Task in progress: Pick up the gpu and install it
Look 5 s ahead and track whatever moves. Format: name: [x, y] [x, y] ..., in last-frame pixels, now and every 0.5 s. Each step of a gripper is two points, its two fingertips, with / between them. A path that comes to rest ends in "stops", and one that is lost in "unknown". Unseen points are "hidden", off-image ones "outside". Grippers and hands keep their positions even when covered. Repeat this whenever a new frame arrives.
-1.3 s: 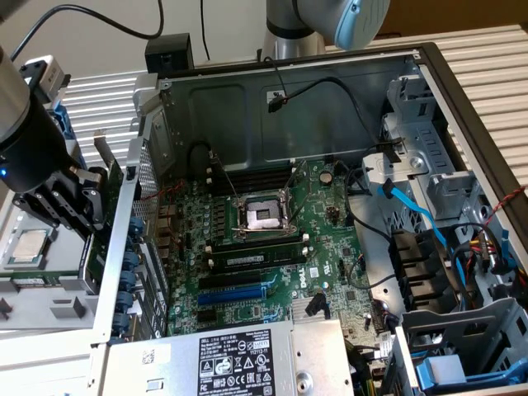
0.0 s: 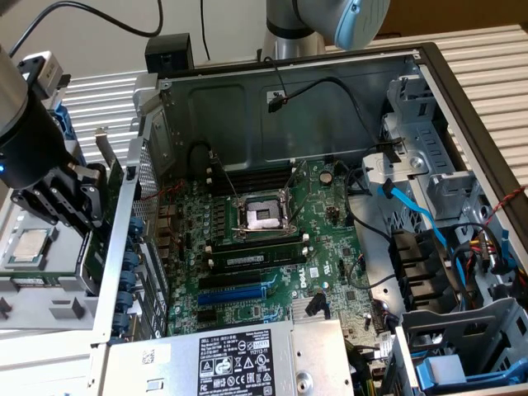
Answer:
green graphics card: [101, 230] [100, 229] [99, 228] [98, 227] [97, 225] [96, 224] [94, 222] stops
black robot gripper: [91, 238]/[103, 236] [89, 236]/[102, 235] [88, 235]/[101, 233] [87, 234]/[99, 232] [85, 232]/[98, 230] [84, 230]/[96, 228] [82, 228]/[94, 226] [80, 225]/[92, 224] stops

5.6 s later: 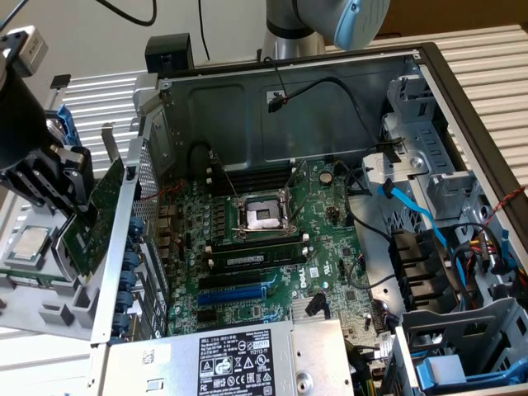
green graphics card: [92, 220] [92, 222] [91, 224] [91, 227] [90, 229] [88, 232] [87, 234] [86, 237] [85, 239] stops
black robot gripper: [78, 225]/[91, 224] [79, 227]/[91, 227] [79, 229]/[91, 229] [78, 232]/[90, 232] [77, 234]/[89, 235] [75, 237]/[88, 239] [74, 240]/[86, 242] [73, 243]/[85, 245] [71, 245]/[83, 247] stops

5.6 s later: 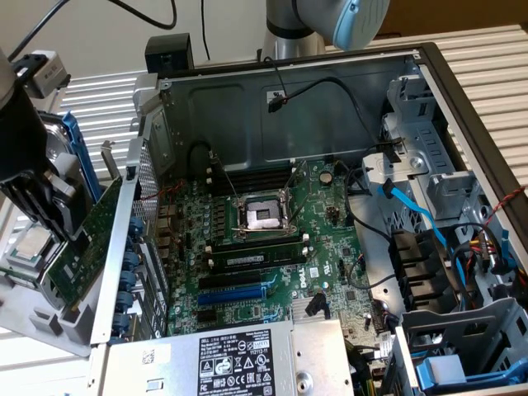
green graphics card: [83, 243] [83, 243] [83, 243] [83, 243] [82, 238] [80, 235] [78, 230] [76, 224] [73, 218] [71, 212] [68, 205]
black robot gripper: [70, 248]/[82, 251] [70, 248]/[82, 251] [70, 248]/[82, 251] [70, 248]/[82, 251] [68, 244]/[80, 247] [65, 240]/[77, 243] [62, 235]/[75, 238] [59, 229]/[71, 231] [56, 223]/[68, 225] [53, 217]/[65, 219] [50, 210]/[62, 213]

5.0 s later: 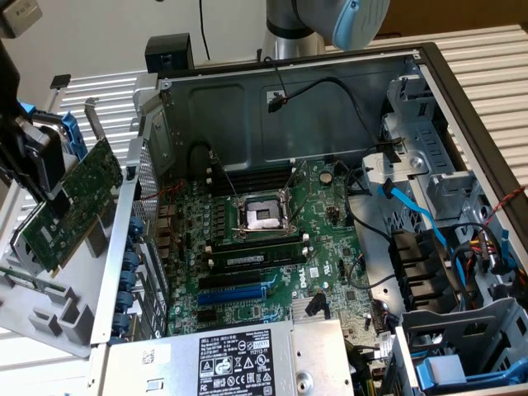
green graphics card: [68, 205] [63, 195] [58, 184] [52, 172] [47, 153] [42, 138] [42, 137] [42, 122] [47, 108] [59, 101] [74, 97]
black robot gripper: [50, 210]/[62, 213] [43, 199]/[56, 202] [37, 189]/[50, 191] [31, 176]/[43, 178] [23, 157]/[36, 159] [16, 142]/[30, 143] [16, 141]/[30, 143] [16, 126]/[29, 127] [21, 111]/[35, 112] [35, 103]/[49, 105] [51, 99]/[65, 100]

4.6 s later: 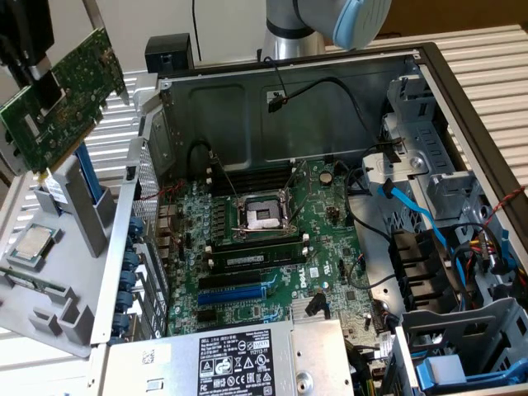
green graphics card: [62, 100] [77, 97] [93, 94] [108, 91] [124, 90] [139, 88] [148, 89] [151, 90] [152, 92] [165, 90] [179, 88]
black robot gripper: [38, 101]/[52, 103] [54, 98]/[68, 100] [70, 94]/[85, 96] [87, 91]/[102, 93] [104, 89]/[119, 91] [120, 87]/[136, 89] [130, 87]/[146, 89] [134, 88]/[150, 90] [135, 89]/[151, 91] [149, 87]/[165, 89] [163, 85]/[180, 87]

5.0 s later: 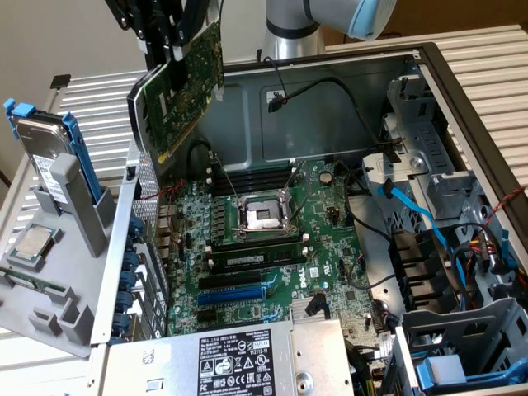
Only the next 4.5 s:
green graphics card: [179, 88] [199, 84] [216, 81] [239, 78] [256, 75] [266, 74] [268, 73] [268, 73] [274, 73] [280, 72]
black robot gripper: [163, 85]/[180, 87] [184, 81]/[200, 82] [202, 77]/[218, 79] [226, 74]/[243, 76] [244, 71]/[260, 73] [254, 70]/[271, 71] [257, 69]/[273, 71] [257, 69]/[273, 71] [262, 68]/[279, 70] [268, 68]/[285, 69]

